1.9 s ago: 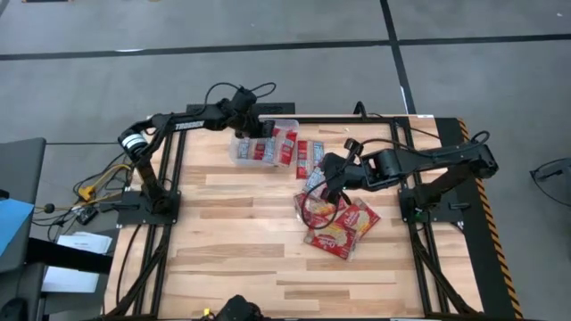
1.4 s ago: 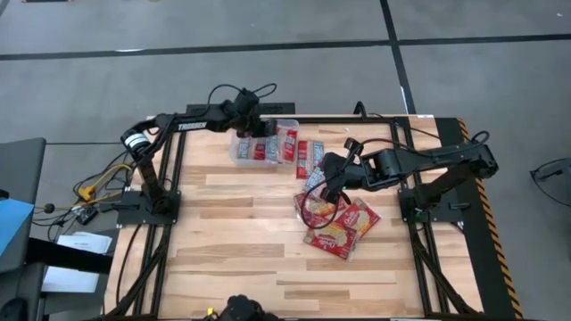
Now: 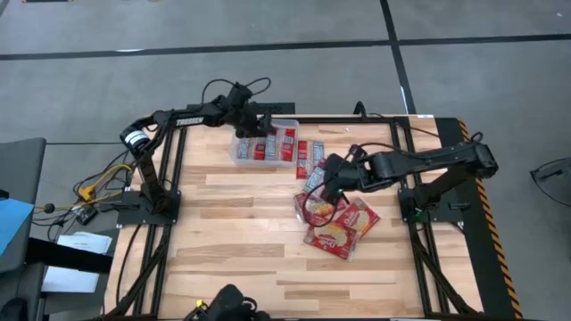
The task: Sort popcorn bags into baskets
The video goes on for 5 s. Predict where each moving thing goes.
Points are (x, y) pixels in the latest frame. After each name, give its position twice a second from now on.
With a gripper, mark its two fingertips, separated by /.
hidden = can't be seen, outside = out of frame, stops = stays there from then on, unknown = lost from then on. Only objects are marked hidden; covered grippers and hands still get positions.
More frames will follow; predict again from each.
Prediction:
red and blue popcorn bag: (322, 179) (318, 181) (300, 191) (278, 205) (278, 204) (278, 203) (277, 200) (277, 200) (270, 156) (269, 139) (285, 135)
red popcorn bag: (319, 205) (316, 206) (296, 216) (275, 234) stops
robot's left gripper: (269, 134)/(277, 131) (263, 122)/(268, 123) (234, 143)/(239, 147) (229, 182)/(236, 186) (242, 194)/(248, 195) (253, 198)/(260, 199) (267, 202)/(273, 204) (272, 205)/(272, 205) (264, 166)/(264, 166) (266, 147)/(267, 147) (282, 142)/(283, 142)
robot's right gripper: (328, 172)/(330, 169) (335, 185)/(338, 183) (303, 214)/(304, 213) (285, 213)/(285, 212) (285, 220)/(285, 220) (284, 219)/(284, 218) (284, 214)/(284, 213) (288, 211)/(288, 210) (308, 185)/(308, 184) (314, 183)/(314, 182) (315, 185)/(315, 184)

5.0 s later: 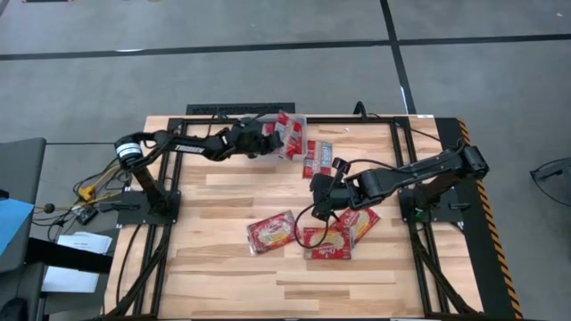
red and blue popcorn bag: (318, 160) (318, 160) (318, 160) (318, 160) (318, 160) (318, 160) (318, 160) (318, 160) (306, 182) (298, 196) (298, 196)
robot's left gripper: (282, 142)/(283, 142) (277, 128)/(277, 128) (284, 136)/(284, 136) (283, 140)/(284, 140) (285, 139)/(293, 138) (281, 137)/(291, 137) (283, 138)/(290, 140) (259, 142)/(262, 154) (236, 161)/(243, 174) (251, 181)/(259, 189) (262, 186)/(271, 190)
robot's right gripper: (315, 185)/(315, 184) (316, 185)/(317, 184) (319, 187)/(320, 185) (320, 187)/(320, 185) (318, 185)/(320, 183) (318, 185)/(319, 183) (329, 182)/(330, 180) (325, 169)/(325, 169) (310, 195)/(311, 194) (294, 207)/(295, 206) (302, 195)/(302, 194)

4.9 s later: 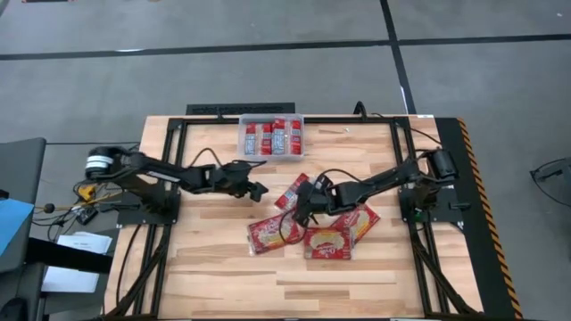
red and blue popcorn bag: (298, 196) (297, 196) (287, 200) (286, 201) (280, 188) (263, 158) (250, 133) (254, 135) (258, 137) stops
robot's left gripper: (260, 185)/(268, 189) (276, 190)/(285, 192) (278, 193)/(286, 195) (281, 194)/(282, 195) (283, 185)/(283, 185) (250, 133)/(250, 133) (244, 126)/(244, 126) (249, 128)/(249, 128) (247, 129)/(252, 128) (256, 125)/(256, 125) (252, 159)/(253, 162)
robot's right gripper: (299, 199)/(300, 198) (304, 196)/(304, 195) (293, 198)/(293, 197) (289, 194)/(290, 194) (304, 176)/(305, 176) (322, 157)/(323, 157) (318, 166)/(318, 166) (317, 168)/(318, 167) (317, 168)/(318, 166) (320, 204)/(320, 203) (335, 251)/(336, 250)

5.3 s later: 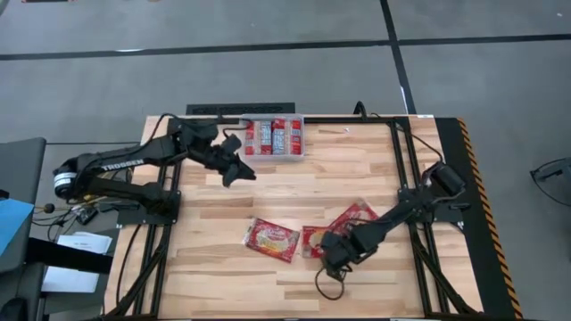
red popcorn bag: (326, 242) (300, 210) (289, 198) (287, 197) (283, 195) (282, 195) (280, 196) (275, 198) (270, 170) (257, 139) (255, 132)
red popcorn bag: (271, 240) (253, 231) (240, 229) stops
robot's left gripper: (254, 171)/(255, 176) (260, 181)/(263, 185) (267, 187)/(271, 190) (274, 192)/(277, 194) (269, 182)/(272, 185) (265, 183)/(269, 187) (268, 190)/(275, 193) (270, 191)/(274, 192) (272, 179)/(272, 179) (242, 127)/(243, 127) (254, 132)/(254, 132)
robot's right gripper: (336, 251)/(337, 251) (308, 214)/(308, 214) (298, 207)/(298, 207) (297, 204)/(297, 204) (298, 205)/(298, 204) (294, 203)/(294, 203) (291, 204)/(291, 203) (286, 202)/(286, 201) (302, 186)/(302, 186) (308, 175)/(308, 175) (309, 178)/(309, 178)

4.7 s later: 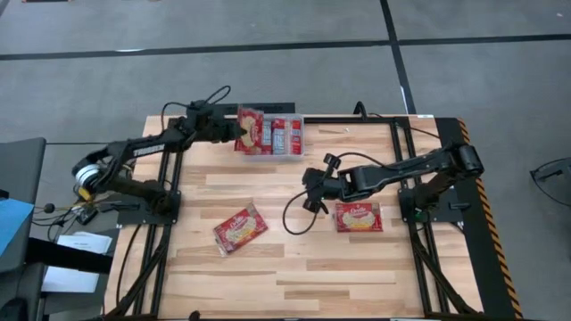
red popcorn bag: (250, 130) (258, 134) stops
red popcorn bag: (240, 229) (240, 229) (240, 229) (240, 229) (240, 229) (240, 229) (240, 229) (240, 229) (241, 228) (247, 228) (252, 207)
robot's left gripper: (246, 130)/(246, 130) (255, 134)/(255, 134) (255, 133)/(259, 131) (252, 133)/(255, 128) (242, 137)/(246, 133) (224, 198)/(231, 204) (224, 211)/(231, 216) (224, 216)/(230, 221) (227, 217)/(233, 222) (238, 218)/(244, 222) (244, 217)/(244, 217)
robot's right gripper: (308, 177)/(308, 176) (309, 179)/(309, 177) (310, 178)/(310, 178) (310, 178)/(310, 177) (309, 181)/(310, 179) (298, 200)/(298, 200) (278, 224)/(278, 224) (260, 233)/(260, 233) (258, 219)/(258, 219) (258, 214)/(258, 213) (257, 212)/(257, 212)

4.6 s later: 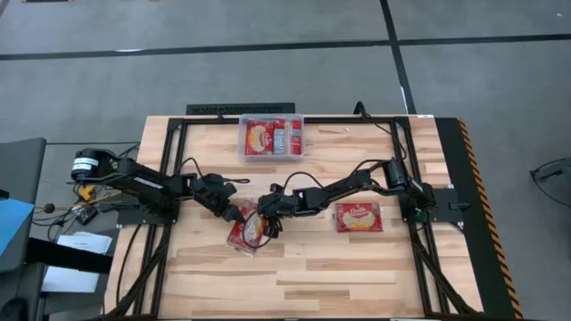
red popcorn bag: (249, 228) (252, 202) (255, 175) (259, 148) (260, 134) (264, 131) (259, 131) stops
red popcorn bag: (359, 218) (359, 218) (359, 218) (359, 218) (359, 218) (359, 218) (359, 218) (359, 218) (359, 218) (352, 216) (343, 215)
robot's left gripper: (238, 218)/(244, 221) (244, 217)/(244, 217) (251, 201)/(251, 201) (247, 147)/(247, 147) (249, 128)/(249, 128) (255, 125)/(255, 125) (250, 126)/(250, 126) (248, 127)/(251, 126) (249, 129)/(252, 126) (270, 157)/(272, 161) (274, 173)/(277, 178)
robot's right gripper: (258, 214)/(258, 213) (256, 208)/(256, 207) (274, 183)/(275, 182) (299, 166)/(299, 165) (303, 175)/(303, 175) (305, 178)/(305, 177) (305, 176)/(306, 174) (306, 174)/(307, 171) (332, 194)/(334, 191) (358, 218)/(358, 218) (339, 219)/(339, 219)

